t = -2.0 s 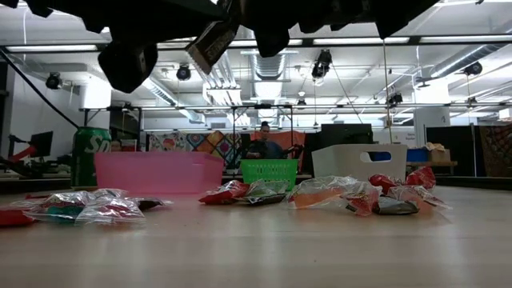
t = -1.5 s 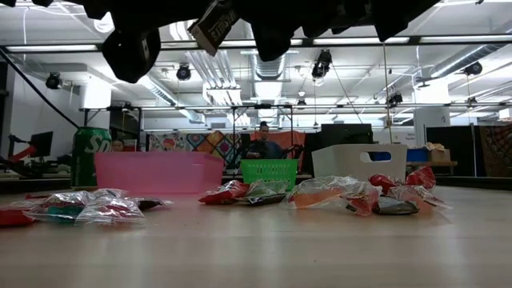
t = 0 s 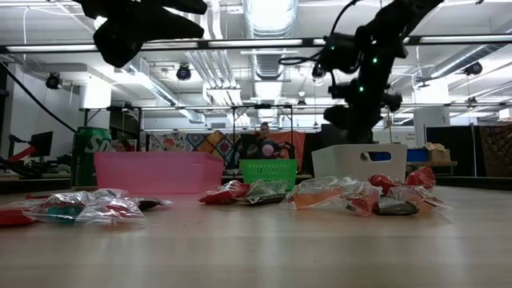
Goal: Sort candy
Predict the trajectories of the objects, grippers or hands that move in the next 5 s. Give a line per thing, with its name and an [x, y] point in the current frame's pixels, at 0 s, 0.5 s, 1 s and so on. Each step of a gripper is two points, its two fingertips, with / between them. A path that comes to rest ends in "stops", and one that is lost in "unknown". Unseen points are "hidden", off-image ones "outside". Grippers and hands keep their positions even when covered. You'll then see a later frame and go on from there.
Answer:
green candy in clear wrapper: [106, 198] [106, 198] [106, 198] [106, 198] [106, 198] [104, 196] [106, 170] [126, 137] [155, 144] [178, 150] hidden
robot's left gripper: [202, 30]/[205, 12] [202, 31]/[205, 14] [170, 90]/[174, 75] [102, 163]/[116, 156] [104, 194]/[119, 190] [103, 203]/[115, 201] [110, 185]/[110, 185] [151, 86]/[151, 86] [182, 103]/[182, 103] [177, 157]/[177, 157] [173, 158]/[176, 160]
robot's right gripper: [353, 140]/[355, 139] [348, 143]/[354, 140] [334, 105]/[339, 106] [326, 88]/[331, 91] stops

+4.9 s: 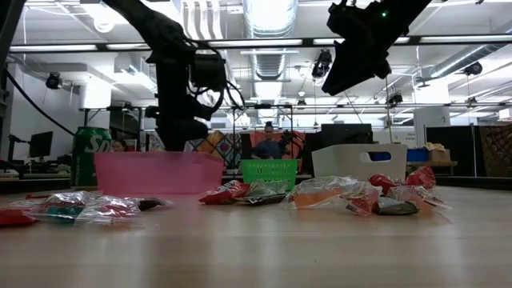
red candy packet: [421, 180] [421, 180] [421, 180] [422, 181] [426, 186] [422, 168] [333, 116] [270, 117] [263, 144] hidden hidden
robot's left gripper: [174, 159]/[175, 160] [177, 137]/[182, 141] [204, 79]/[207, 76] [199, 65]/[201, 61] [199, 69]/[200, 66] [198, 71]/[199, 68] [190, 84]/[192, 82] [168, 85]/[168, 83] [145, 90]/[144, 89] [136, 91]/[134, 90] [111, 102]/[104, 100]
robot's right gripper: [326, 89]/[331, 92] [351, 91]/[355, 100] [424, 129]/[431, 131] [434, 147]/[423, 146] [443, 184]/[430, 180] [445, 183]/[444, 183] [318, 116]/[318, 116] [273, 125]/[274, 124] [276, 149]/[281, 147] [262, 121]/[270, 124] [261, 102]/[266, 108]

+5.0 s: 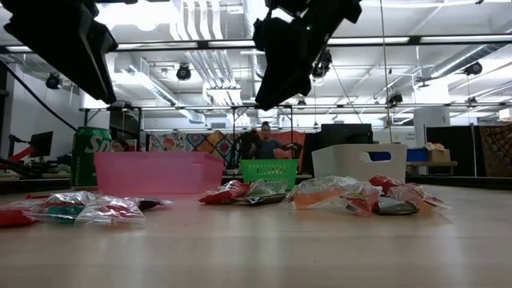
dark brown chocolate bar: [144, 204] [144, 204] [144, 204] [144, 205] [138, 202] [136, 200] [136, 200] [135, 197] [140, 172] [150, 134] [165, 82]
red candy in clear wrapper: [111, 211] [111, 211] [111, 211] [111, 211] [111, 211] [111, 211] [111, 211] [120, 211] stops
robot's left gripper: [111, 102]/[104, 100] [147, 151]/[145, 153] [154, 187]/[155, 194] [149, 199]/[151, 205] [146, 191]/[147, 193] [145, 172]/[145, 174] [127, 171]/[126, 173] [127, 195]/[126, 203] [122, 206]/[123, 210] [144, 137]/[144, 137] [169, 60]/[169, 59]
robot's right gripper: [261, 102]/[266, 108] [263, 88]/[262, 96] [256, 94]/[255, 103] [263, 106]/[262, 114] [261, 103]/[260, 112] [259, 99]/[257, 108] [259, 97]/[257, 106] [259, 98]/[257, 107] [259, 98]/[257, 107] [216, 80]/[214, 89] [192, 52]/[194, 64]

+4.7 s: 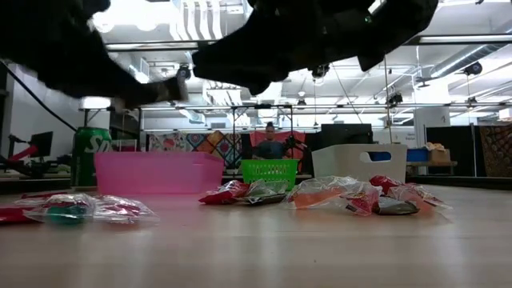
dark brown chocolate bar: [162, 91] [167, 76] [170, 66] [191, 80] [293, 116] hidden hidden hidden hidden hidden hidden
robot's left gripper: [154, 96]/[154, 95] [180, 63]/[181, 63] [186, 65]/[186, 64] [183, 65]/[185, 59] [180, 58]/[181, 51] [179, 59]/[181, 52] [179, 60]/[182, 52] [181, 63]/[185, 53] [193, 118]/[203, 110] [207, 170]/[221, 167] [225, 194]/[240, 193]
robot's right gripper: [197, 61]/[197, 71] [192, 50]/[194, 62] [193, 56]/[193, 57] [209, 71]/[209, 71] [312, 99]/[313, 99] [342, 145]/[342, 145] [341, 147]/[347, 146] [327, 106]/[332, 110] [325, 86]/[328, 93] stops

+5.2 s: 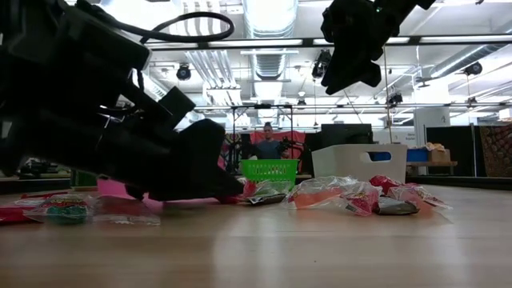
red candy packet: [234, 191] [243, 146] [252, 101] [263, 75] [274, 60] [285, 46] [288, 43] [285, 64] [291, 98] [286, 109] [268, 146]
robot's left gripper: [226, 196]/[237, 195] [232, 190]/[232, 190] [243, 104]/[243, 104] [272, 49]/[273, 48] [280, 38]/[281, 38] [292, 33]/[294, 33] [291, 34]/[294, 33] [267, 43]/[280, 41] [234, 24]/[243, 20] [192, 26]/[197, 20] [184, 36]/[190, 32]
robot's right gripper: [325, 84]/[328, 91] [326, 87]/[329, 93] [301, 61]/[300, 69] [296, 23]/[293, 35] [297, 20]/[294, 35] [299, 21]/[295, 32] [298, 25]/[298, 27] [292, 59]/[292, 59] [298, 85]/[299, 86] [296, 96]/[296, 96] [272, 138]/[273, 138]

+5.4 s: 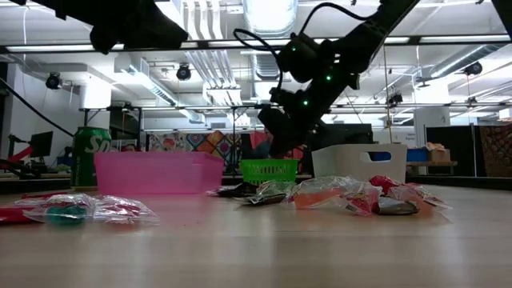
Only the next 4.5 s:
robot's left gripper: [180, 42]/[186, 37] [182, 42]/[185, 34] [136, 80]/[132, 61] outside outside outside outside outside [70, 91]/[70, 91] outside
robot's right gripper: [273, 151]/[278, 150] [268, 131]/[276, 130] [256, 109]/[262, 111] [252, 98]/[257, 101] [251, 97]/[255, 100] [249, 95]/[253, 98] [248, 93]/[252, 96] [247, 92]/[251, 96] [262, 59]/[264, 64] [258, 51]/[258, 60]

